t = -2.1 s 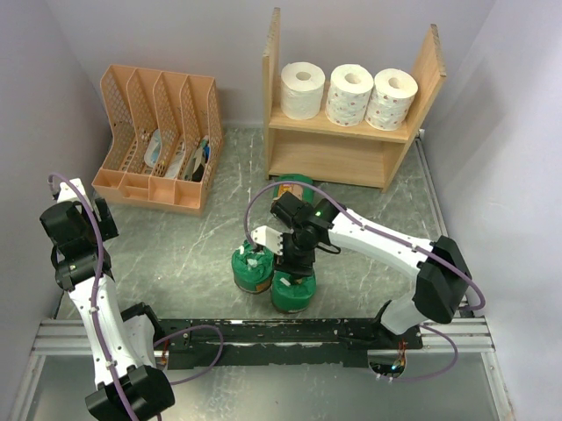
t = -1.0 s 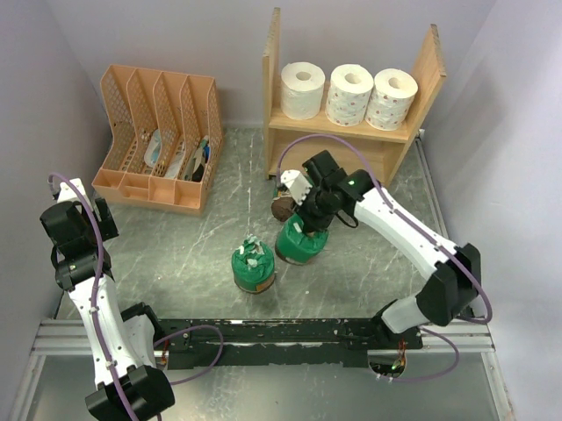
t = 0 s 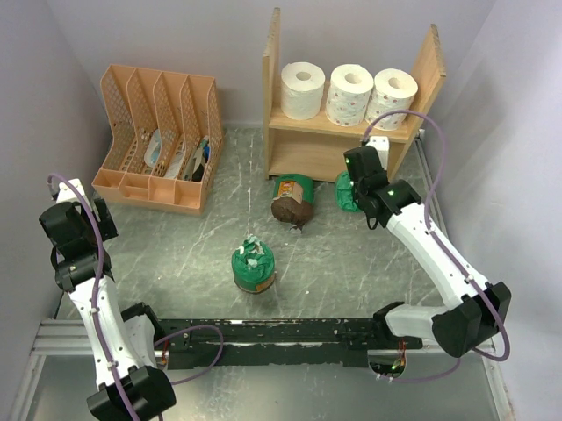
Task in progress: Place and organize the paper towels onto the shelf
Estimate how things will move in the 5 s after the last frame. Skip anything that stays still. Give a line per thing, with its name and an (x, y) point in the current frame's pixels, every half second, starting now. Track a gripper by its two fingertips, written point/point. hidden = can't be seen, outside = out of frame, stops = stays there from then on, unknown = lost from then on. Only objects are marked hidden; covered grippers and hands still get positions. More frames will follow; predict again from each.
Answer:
green wrapped paper roll: (357, 190) (358, 186) (365, 177) (370, 180) (367, 173) (369, 166) (372, 162) (372, 159) (368, 187) (366, 212) (366, 213)
robot's right gripper: (367, 190)/(371, 190) (371, 191)/(374, 192) (376, 188)/(379, 191) (378, 189)/(379, 192) (371, 183)/(371, 186) (375, 172)/(375, 175) (377, 172)/(377, 175) (378, 168)/(378, 172) (377, 158)/(378, 168) (375, 156)/(379, 167) (369, 161)/(390, 164)

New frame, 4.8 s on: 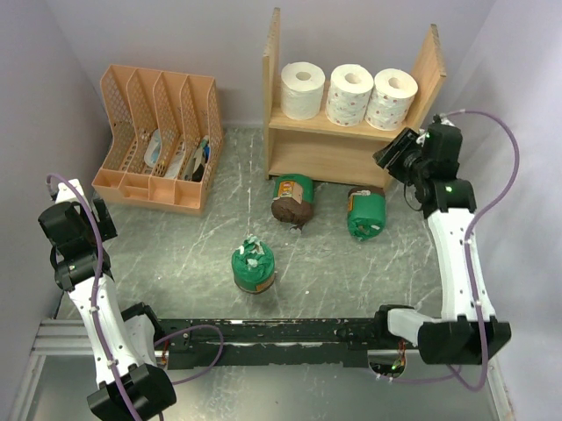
robot's right gripper: (376, 155)/(388, 164) (375, 173)/(399, 170) (386, 217)/(409, 197) (373, 238)/(395, 214) (316, 210)/(333, 179) (278, 194)/(302, 172) (249, 218)/(270, 197) (259, 246)/(277, 225) (255, 256)/(269, 239) (255, 261)/(265, 249) (261, 254)/(261, 254)

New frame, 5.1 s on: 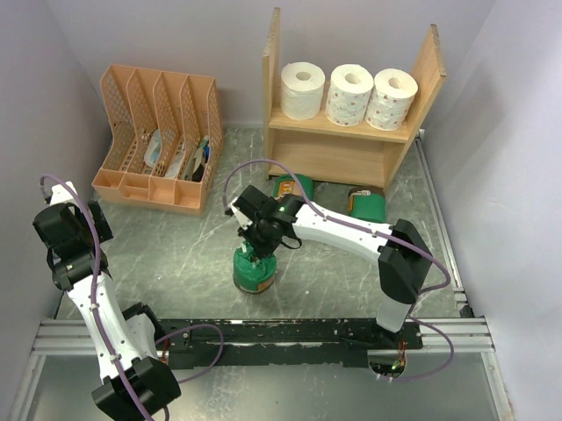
green wrapped paper roll: (255, 267) (288, 215) (319, 195) (335, 189) (338, 182) (345, 177) (345, 172) (346, 164) (348, 157) stops
robot's right gripper: (261, 253)/(262, 251) (306, 199)/(309, 199) (332, 191)/(335, 192) (352, 190)/(354, 191) (352, 193)/(353, 195) (356, 183)/(357, 185) (353, 178)/(354, 181) (349, 172)/(349, 174) (353, 164)/(354, 166) stops

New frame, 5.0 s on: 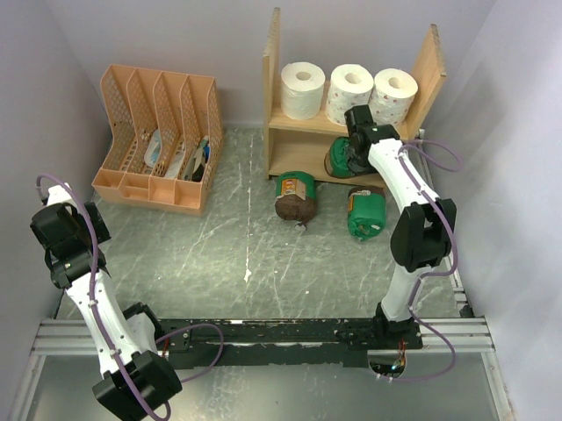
green wrapped paper roll: (366, 213) (366, 213) (366, 213) (366, 213) (366, 213) (366, 213) (366, 213) (368, 212) (369, 211) (368, 205) (363, 188)
robot's right gripper: (352, 162)/(353, 171) (352, 154)/(354, 167) (353, 148)/(357, 161) (357, 143)/(365, 150) (340, 184)/(357, 174) (371, 226)/(383, 216) (371, 230)/(382, 219) (368, 225)/(379, 215) (368, 223)/(378, 213) (378, 215)/(380, 214) (377, 193)/(379, 192)

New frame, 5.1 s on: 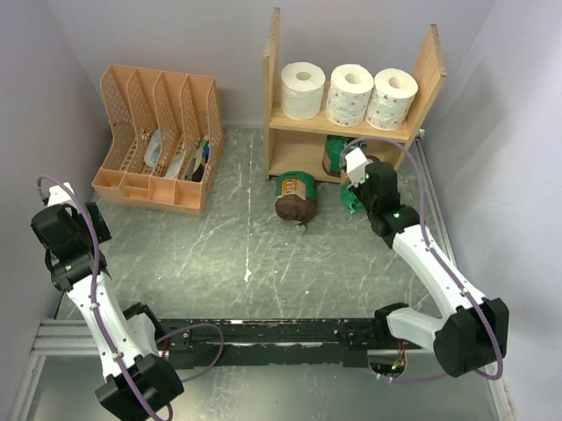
green wrapped paper roll: (362, 185) (337, 210) (332, 195) (348, 190) (361, 206) (342, 230) stops
robot's right gripper: (373, 188)/(375, 187) (352, 211)/(354, 210) (346, 200)/(348, 199) (363, 197)/(365, 198) (373, 211)/(374, 213) (381, 190)/(381, 190) (386, 182)/(395, 200) (352, 207)/(364, 222) (355, 209)/(368, 223) (348, 220)/(362, 233) (348, 232)/(361, 244)

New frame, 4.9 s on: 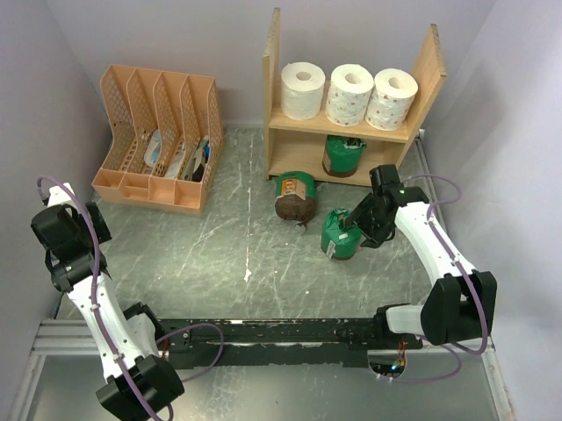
green wrapped paper roll: (342, 233) (342, 233) (342, 235) (342, 228) (357, 210) (373, 191) (377, 174) (375, 170) (374, 169) (376, 167) (376, 164)
robot's right gripper: (347, 230)/(361, 243) (348, 228)/(361, 240) (348, 236)/(358, 246) (353, 236)/(355, 238) (375, 213)/(377, 216) (380, 202)/(382, 206) (380, 185)/(380, 189) (380, 179)/(380, 182) (380, 178)/(380, 182) (381, 176)/(382, 179) (379, 174)/(380, 177)

